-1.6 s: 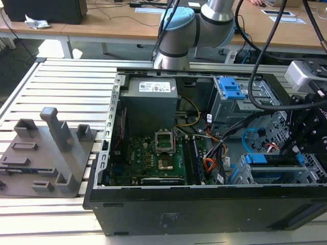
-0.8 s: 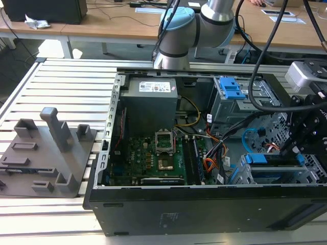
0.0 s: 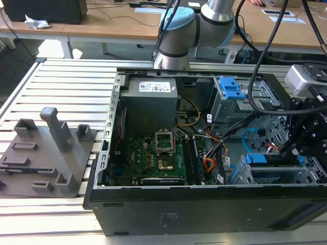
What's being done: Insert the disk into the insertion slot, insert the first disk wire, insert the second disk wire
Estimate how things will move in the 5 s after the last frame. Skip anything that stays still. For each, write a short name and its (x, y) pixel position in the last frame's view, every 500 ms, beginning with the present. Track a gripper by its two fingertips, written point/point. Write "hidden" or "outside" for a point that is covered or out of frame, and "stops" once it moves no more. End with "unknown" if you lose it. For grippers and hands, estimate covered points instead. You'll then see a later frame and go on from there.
gripper: (286, 152)/(288, 155) (286, 152)/(288, 155) (286, 150)/(289, 157) (293, 144)/(295, 146) (293, 141)/(293, 141) (283, 141)/(283, 141) (283, 141)/(283, 141) (283, 141)/(283, 141) (281, 138)/(284, 144) (273, 126)/(278, 134) (271, 125)/(276, 133)

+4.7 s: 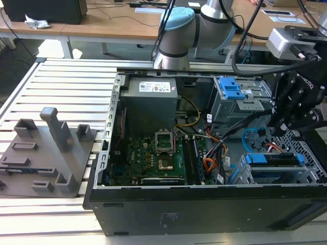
blue SATA data cable: (250, 137) (250, 137) (250, 137) (250, 137) (250, 137) (250, 137) (250, 137) (250, 137) (252, 142) (253, 144) (254, 144)
gripper: (273, 125)/(277, 134) (269, 124)/(275, 132) (262, 122)/(267, 130) (257, 126)/(262, 133) (257, 129)/(263, 136) (257, 130)/(263, 137) (258, 131)/(261, 135) (259, 132)/(261, 135) (263, 141)/(265, 143) (267, 149)/(269, 152) (267, 147)/(269, 150)

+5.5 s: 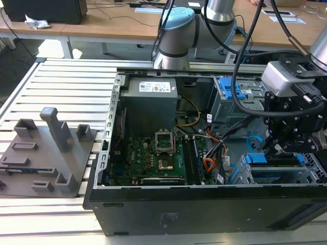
blue SATA data cable: (255, 144) (256, 144) (259, 143) (262, 143) stops
gripper: (268, 148)/(270, 151) (269, 149)/(270, 152) (275, 149)/(277, 152) stops

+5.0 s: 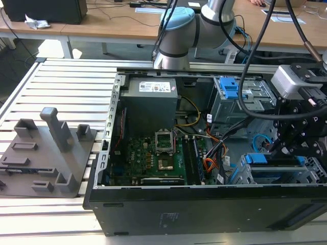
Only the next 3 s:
gripper: (276, 150)/(278, 153) (277, 153)/(279, 156) (277, 154)/(279, 157) (277, 155)/(279, 158) (275, 152)/(280, 161) (282, 142)/(288, 152) (290, 139)/(290, 139)

